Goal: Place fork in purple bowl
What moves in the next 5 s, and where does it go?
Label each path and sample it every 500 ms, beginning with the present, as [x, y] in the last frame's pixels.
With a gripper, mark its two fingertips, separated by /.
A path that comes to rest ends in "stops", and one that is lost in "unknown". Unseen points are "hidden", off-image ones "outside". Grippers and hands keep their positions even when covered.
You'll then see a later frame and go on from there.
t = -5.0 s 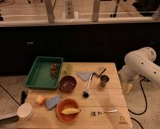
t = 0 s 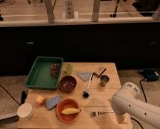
robot's right gripper: [120, 122]/[110, 101] [119, 122]/[108, 102] [117, 122]/[106, 102] [116, 122]/[105, 103] [115, 121]/[104, 103] [114, 121]/[103, 103] [114, 121]/[103, 103] [113, 121]/[102, 104] [113, 121]/[101, 104] stops

